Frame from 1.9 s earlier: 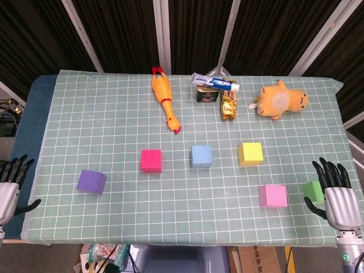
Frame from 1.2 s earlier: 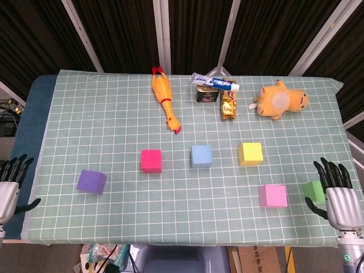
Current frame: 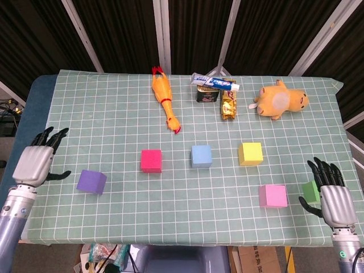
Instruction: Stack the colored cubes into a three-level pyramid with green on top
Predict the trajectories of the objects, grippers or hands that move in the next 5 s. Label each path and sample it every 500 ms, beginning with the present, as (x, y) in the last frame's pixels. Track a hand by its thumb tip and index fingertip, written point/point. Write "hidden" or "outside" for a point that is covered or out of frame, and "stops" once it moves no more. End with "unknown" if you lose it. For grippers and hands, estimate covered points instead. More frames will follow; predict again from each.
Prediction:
red cube: (151, 161) (151, 161) (151, 161) (151, 161) (153, 160) (158, 156) (169, 155) (175, 155) (180, 157) (182, 157) (183, 157)
left robot hand: (70, 172)/(68, 129) (109, 166)/(117, 125) (132, 168)/(142, 131) (140, 171)/(152, 135) (146, 170)/(158, 137) (152, 165)/(164, 134) (165, 164)/(176, 133) (170, 164)/(181, 134) (175, 166)/(187, 135) (178, 166)/(188, 135) (179, 166)/(190, 136)

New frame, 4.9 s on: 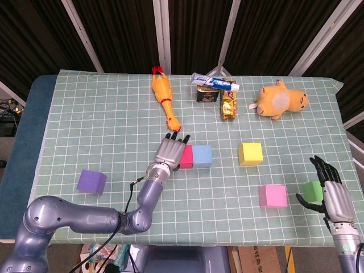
robot's left hand: (184, 154) (185, 154) (186, 156) (185, 152) (181, 150) (186, 151) (190, 150) stops

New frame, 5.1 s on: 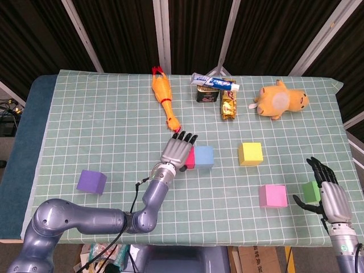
left robot hand: (187, 167)/(197, 135) (187, 169)/(197, 137) (177, 167)/(189, 132) (158, 160)/(168, 125) (165, 160)/(176, 129) (172, 162)/(184, 131) (173, 163)/(186, 132) (173, 163)/(185, 132) (164, 161)/(174, 128) (133, 159)/(138, 121) (74, 162)/(64, 117)
right robot hand: (293, 196)/(307, 159) (293, 196)/(307, 159) (294, 196)/(308, 159) (292, 196)/(306, 159) (293, 195)/(307, 159) (294, 195)/(308, 159) (294, 195)/(307, 159) (293, 196)/(307, 160) (296, 195)/(310, 159) (297, 191)/(311, 154) (284, 179)/(290, 141)

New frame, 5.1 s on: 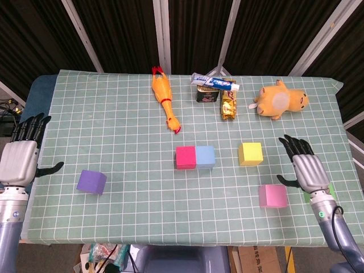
yellow cube: (250, 154) (250, 154) (250, 154) (250, 155) (244, 155) (234, 156) (227, 156) (225, 156) (224, 156) stops
left robot hand: (63, 163)/(50, 117) (49, 163)/(30, 115) (47, 160)/(26, 114) (47, 159)/(25, 113) (47, 159)/(25, 113) (47, 159)/(25, 113) (45, 159)/(23, 112) (45, 158)/(22, 112) stops
right robot hand: (278, 176)/(279, 138) (258, 165)/(251, 131) (254, 167)/(247, 135) (251, 165)/(245, 133) (245, 165)/(239, 133) (235, 165)/(228, 133) (227, 165)/(219, 133) (225, 165)/(217, 133) (223, 165)/(215, 133) (221, 165)/(213, 134) (220, 166)/(212, 135)

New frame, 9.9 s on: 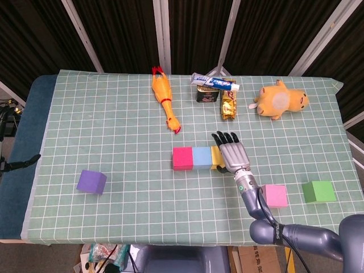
right robot hand: (217, 167)/(212, 134) (217, 168)/(212, 135) (230, 168)/(226, 134) (235, 176)/(230, 142) (238, 180)/(233, 148) (237, 183)/(231, 151) (234, 184)/(229, 152) (238, 176)/(233, 143) (252, 181)/(246, 145) (260, 200)/(253, 163) (264, 208)/(257, 173)

